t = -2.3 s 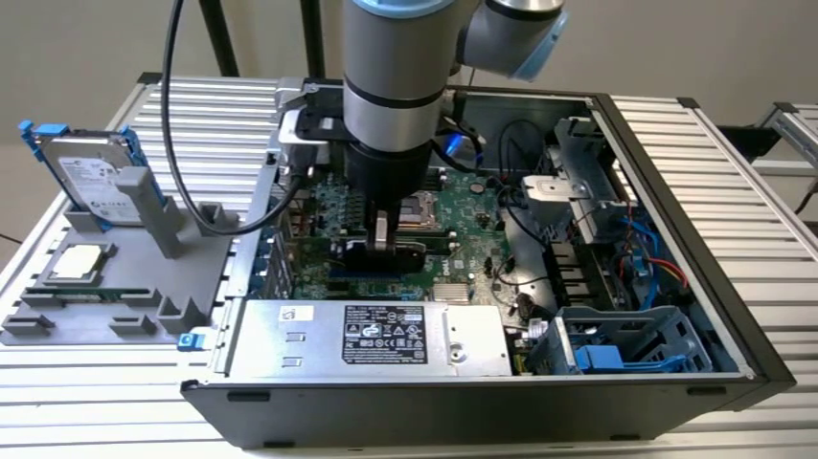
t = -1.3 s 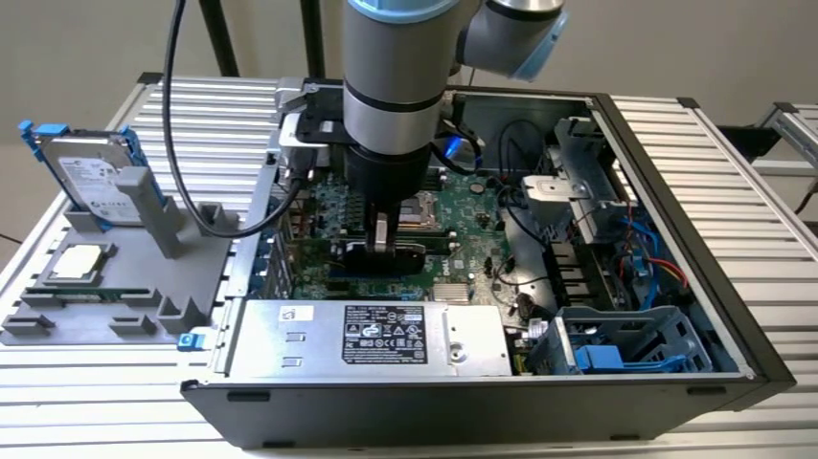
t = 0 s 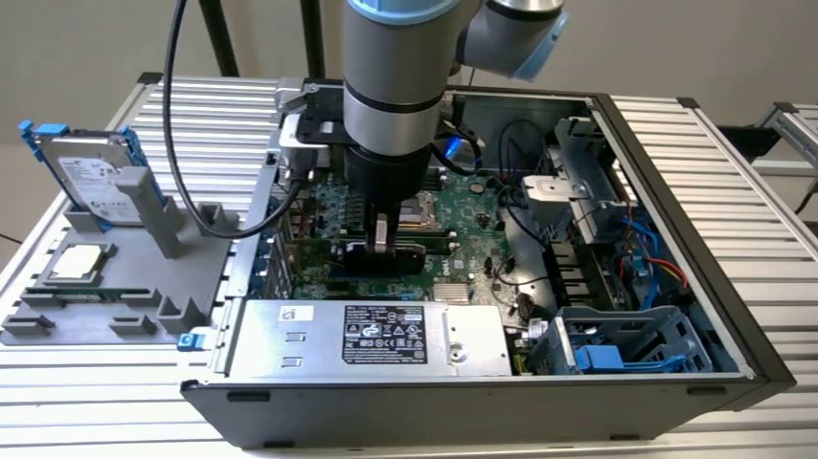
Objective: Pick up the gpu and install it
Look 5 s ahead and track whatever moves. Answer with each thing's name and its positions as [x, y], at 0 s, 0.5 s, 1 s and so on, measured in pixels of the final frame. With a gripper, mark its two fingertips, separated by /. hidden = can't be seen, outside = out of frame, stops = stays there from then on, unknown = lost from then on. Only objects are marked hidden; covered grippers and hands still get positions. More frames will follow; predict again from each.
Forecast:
gripper: [376, 253]/[376, 253] [376, 254]/[376, 254] [376, 254]/[376, 254] [376, 256]/[376, 256] [375, 259]/[375, 259] [375, 260]/[375, 260] [377, 225]/[376, 286] [377, 225]/[375, 286] [377, 221]/[375, 283] [378, 208]/[376, 271] [378, 196]/[377, 259]

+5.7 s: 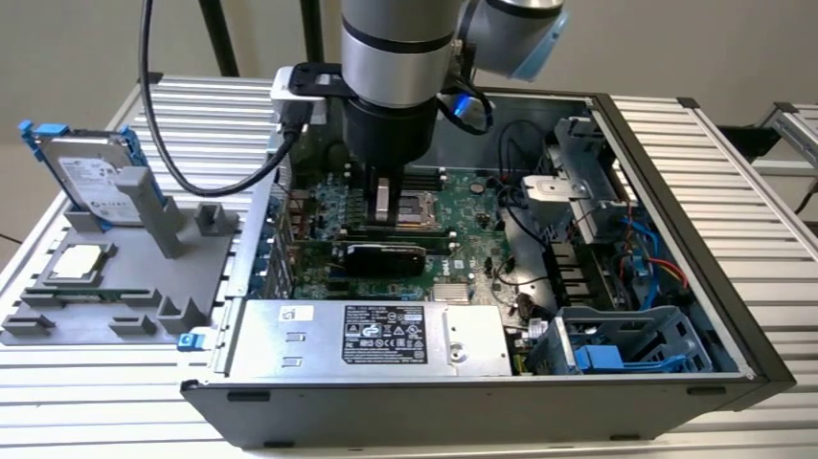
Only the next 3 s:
gripper: [377, 228]/[377, 228] [377, 225]/[377, 225] [377, 221]/[377, 221] [378, 218]/[378, 218] [378, 215]/[378, 215] [378, 211]/[378, 211] [378, 207]/[378, 207]

